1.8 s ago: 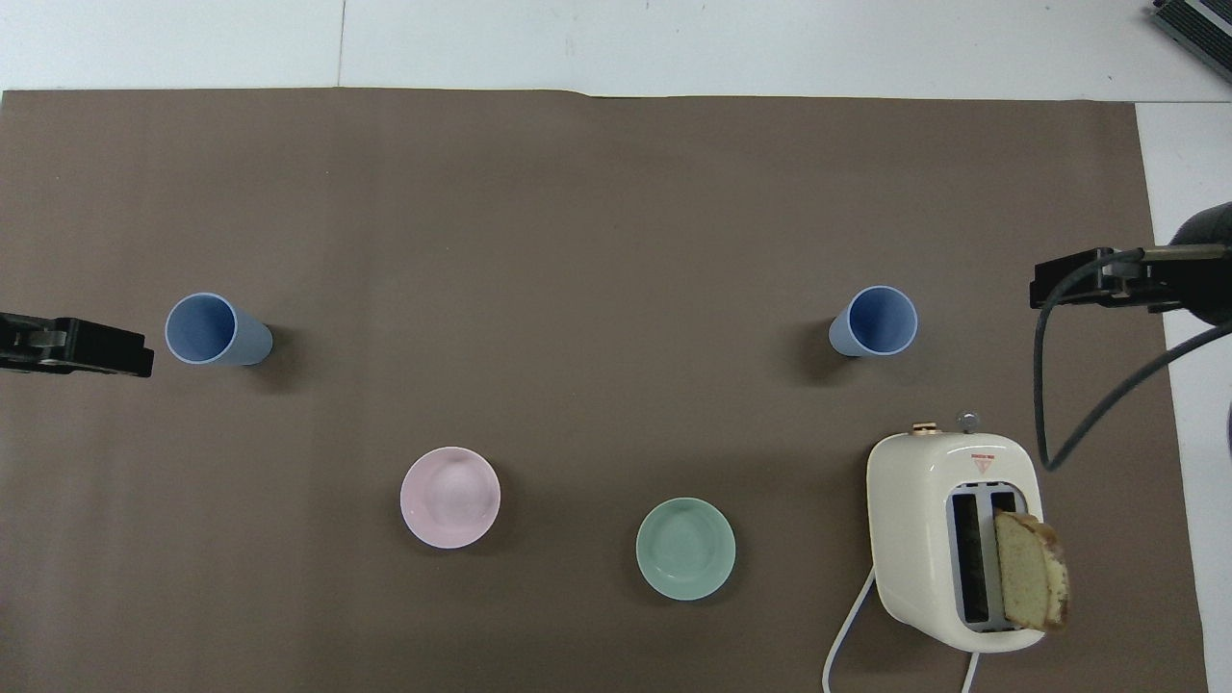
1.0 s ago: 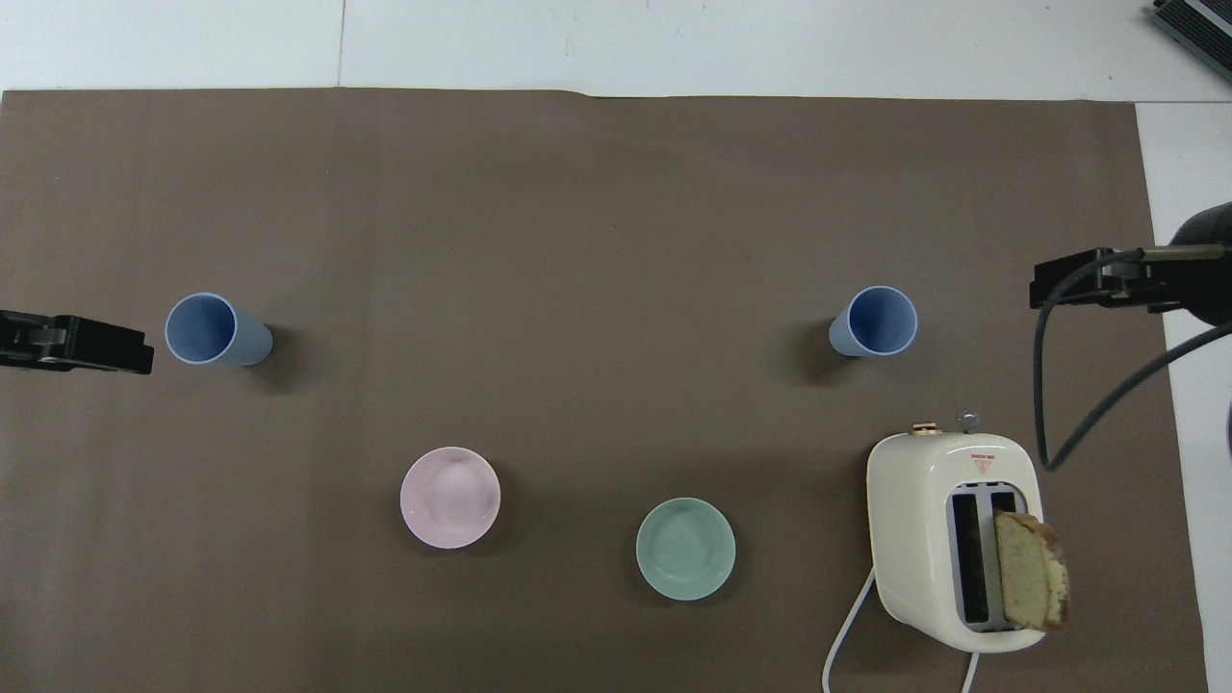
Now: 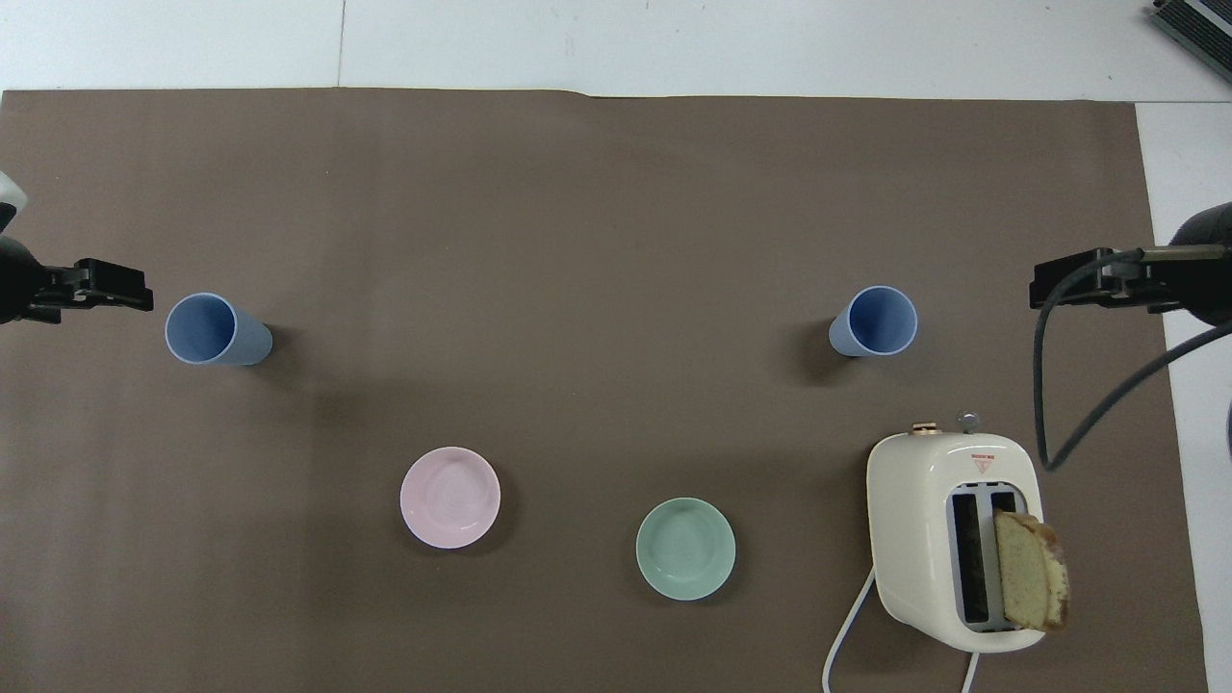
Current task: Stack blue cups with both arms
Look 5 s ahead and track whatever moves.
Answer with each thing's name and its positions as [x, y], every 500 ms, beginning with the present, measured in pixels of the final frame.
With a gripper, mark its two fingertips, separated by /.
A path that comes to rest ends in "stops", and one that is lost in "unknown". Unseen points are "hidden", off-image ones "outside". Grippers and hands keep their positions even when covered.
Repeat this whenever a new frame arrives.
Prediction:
blue cup: [218, 331] [218, 331] [218, 331] [219, 329] [226, 299] [332, 266] [492, 274] [560, 297] [577, 304] stops
robot's left gripper: [140, 298]/[53, 311] [166, 314]/[89, 329] [202, 313]/[131, 331] [210, 324]/[162, 337] [189, 304]/[186, 305] [287, 258]/[284, 260] [481, 288]/[478, 290] [526, 297]/[523, 298] [549, 309]/[546, 310] [554, 287]/[503, 304] [459, 262]/[381, 280]
robot's right gripper: [1149, 299]/[1038, 295] [1149, 299]/[1038, 296] [1149, 299]/[1038, 296] [1149, 300]/[1038, 296] [1149, 300]/[1038, 297] [1149, 301]/[1038, 297] [1150, 306]/[1039, 302] [1151, 308]/[1040, 304] [1152, 308]/[1041, 304] [1148, 317]/[1038, 313] [1092, 299]/[994, 295]

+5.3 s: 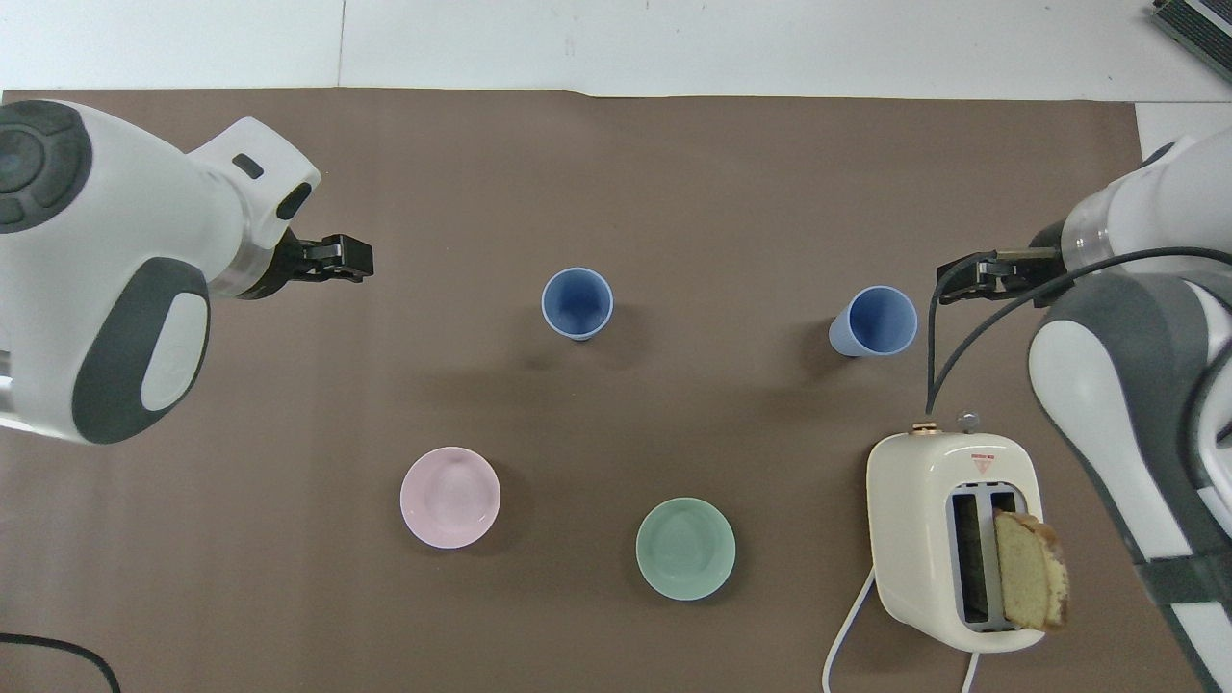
blue cup: [874, 321] [874, 321] [874, 321] [873, 321] [869, 318] [850, 297] [778, 251] [659, 225] [592, 220] [569, 249] [574, 270]
robot's left gripper: [351, 268]/[263, 277] [245, 300]/[151, 297] [176, 316]/[68, 312] [136, 327]/[21, 324] [126, 328]/[12, 324] [126, 330]/[12, 327] stops
robot's right gripper: [1029, 296]/[943, 294] [963, 304]/[889, 303] [949, 314]/[877, 313] [932, 318]/[884, 317] [907, 319]/[902, 319] [892, 303]/[888, 303] [817, 249]/[813, 249] [687, 225]/[683, 225] [628, 226]/[624, 226] [608, 255]/[604, 255] [613, 272]/[609, 272]

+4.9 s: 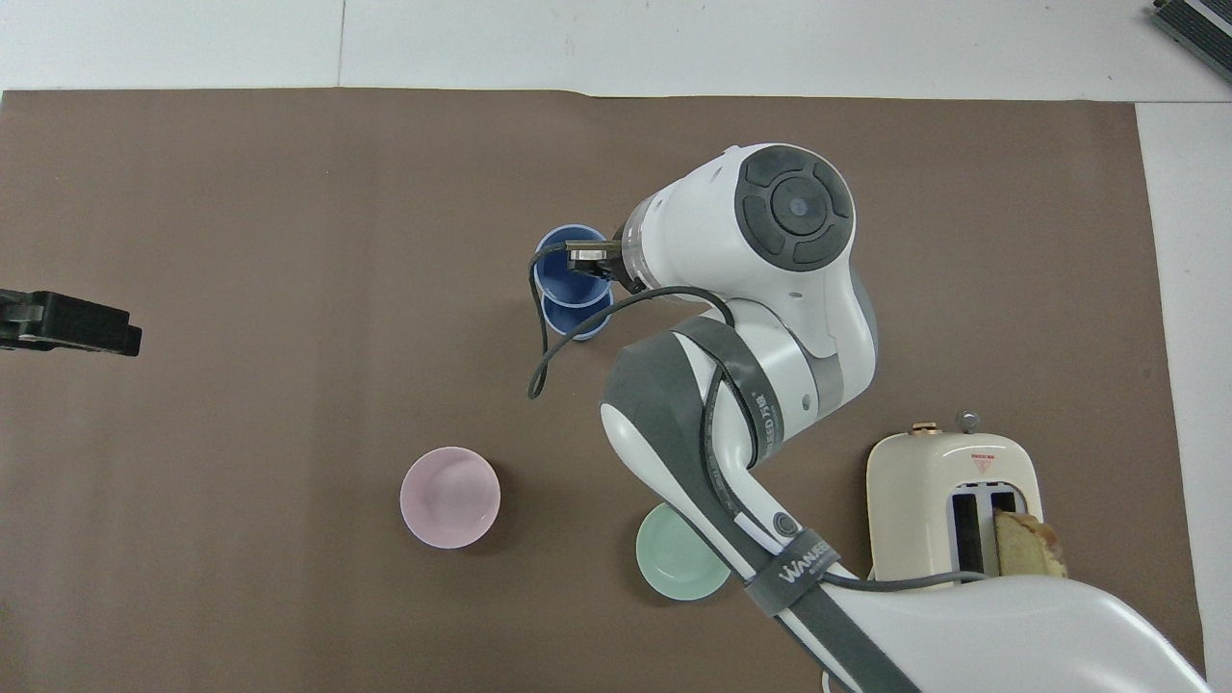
blue cup: [574, 268] [575, 276] [570, 289] [577, 289] stops
robot's right gripper: [612, 271]/[608, 270] [613, 280]/[609, 279] [611, 293]/[607, 293] [617, 295]/[613, 295] [622, 297]/[618, 296] [624, 303]/[620, 302] [623, 300]/[615, 300] [647, 300]/[595, 296] [707, 262]/[633, 251] [818, 225]/[734, 213] [987, 223]/[888, 219]

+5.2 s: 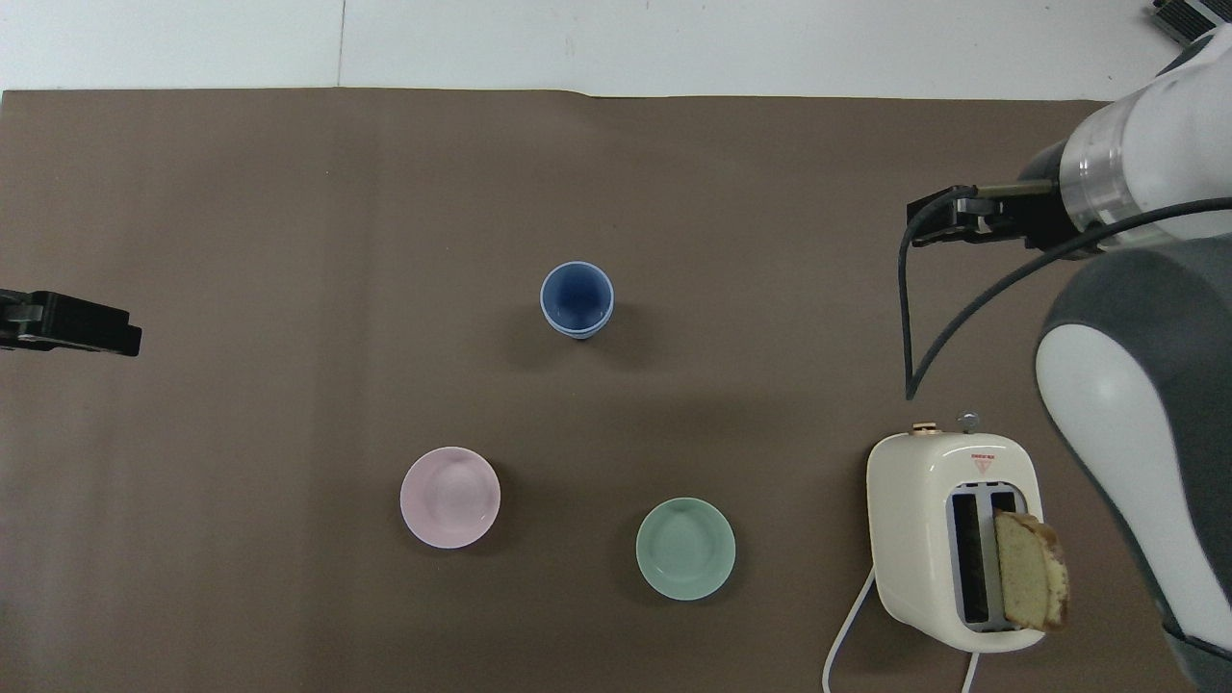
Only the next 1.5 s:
robot's right gripper: [1028, 237]/[924, 237] [1126, 297]/[1011, 297] [1140, 312]/[1023, 312] unknown

